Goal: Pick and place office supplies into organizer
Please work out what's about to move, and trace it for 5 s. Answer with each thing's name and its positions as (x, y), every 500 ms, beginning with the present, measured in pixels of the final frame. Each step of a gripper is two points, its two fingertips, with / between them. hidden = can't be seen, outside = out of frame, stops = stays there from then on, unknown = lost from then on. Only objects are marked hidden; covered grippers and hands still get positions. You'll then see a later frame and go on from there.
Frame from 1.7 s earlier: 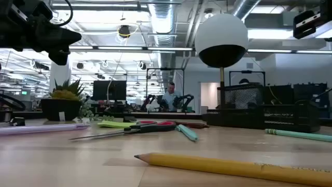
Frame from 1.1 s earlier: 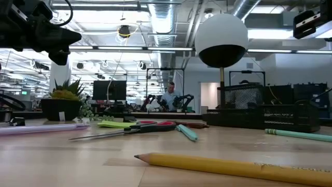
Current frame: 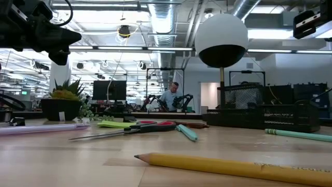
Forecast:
robot's left gripper: (80, 38)/(80, 38) (85, 40)/(85, 40) (86, 35)/(86, 35) outside outside (111, 2)/outside (91, 25)/(95, 12) (45, 32)/(46, 25) (79, 30)/(81, 26) outside outside
robot's right gripper: outside outside outside outside outside outside outside outside outside (264, 21)/(262, 34) (304, 28)/(295, 47)

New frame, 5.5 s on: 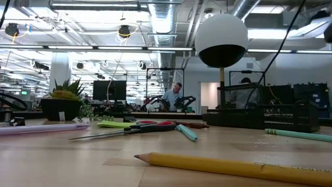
yellow pencil: (247, 168) (247, 168) (247, 168) (247, 168) (247, 169) (248, 168) (253, 160) (256, 152) stops
robot's right gripper: outside outside outside outside outside outside outside outside outside outside outside/(295, 9)

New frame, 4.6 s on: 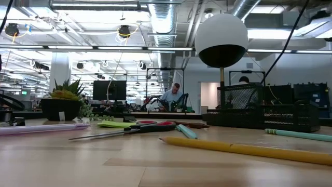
yellow pencil: (254, 150) (254, 150) (254, 150) (255, 150) (256, 150) (248, 149) (243, 148) (268, 144) (283, 135) stops
teal pen: (187, 132) (187, 132) (187, 132) (187, 132) (187, 132) (187, 132) (187, 132) (196, 131) (215, 130) stops
mint green pencil: (302, 135) (302, 135) (302, 135) (302, 135) (300, 135) (300, 136) (300, 136) (298, 135) (294, 135) stops
robot's right gripper: outside outside/(326, 23) outside outside outside outside outside outside (327, 15)/(326, 15) outside/(326, 16) outside

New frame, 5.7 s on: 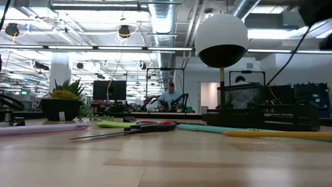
yellow pencil: (283, 135) (283, 135) (283, 135) (282, 135) (280, 134) (288, 77) (282, 47) (265, 54) (261, 57) (255, 74) (251, 84)
mint green pencil: (294, 135) (294, 135) (294, 135) (295, 135) (295, 135) (298, 133) (301, 132) stops
robot's left gripper: outside outside outside outside outside (126, 0)/outside (129, 7)/(130, 6) (130, 7)/(130, 6) (130, 7)/(130, 6) (129, 7)/(130, 6) (122, 12)/(122, 11)
robot's right gripper: outside outside outside outside outside outside outside (291, 38)/(291, 38) (292, 33)/(293, 33) (282, 46)/(286, 48) (264, 48)/(267, 50)

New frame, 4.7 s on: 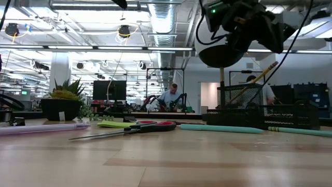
robot's left gripper: (125, 10)/(125, 9) (124, 11)/(124, 10) outside outside outside outside stops
robot's right gripper: (275, 50)/(279, 52) (257, 41)/(259, 43) (274, 17)/(275, 17) (277, 40)/(277, 40) (288, 80)/(288, 80) (274, 66)/(274, 66) (265, 37)/(265, 37) (293, 73)/(293, 73) (274, 72)/(274, 72) (266, 44)/(266, 44) (288, 34)/(288, 34)

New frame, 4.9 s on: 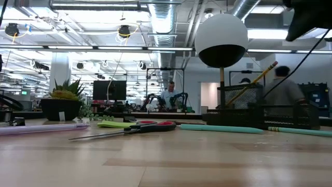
yellow pencil: (251, 84) (251, 84) (251, 84) (251, 84) (251, 84) (249, 83) (239, 75) (237, 72) (238, 73) (250, 87) (250, 87)
robot's right gripper: (289, 40)/(289, 40) outside (279, 32)/(279, 32) (288, 76)/(288, 76) (275, 78)/(275, 78) (260, 75)/(260, 75) (237, 52)/(237, 52) (236, 53)/(236, 53) (234, 63)/(234, 63) (237, 52)/(237, 52) outside

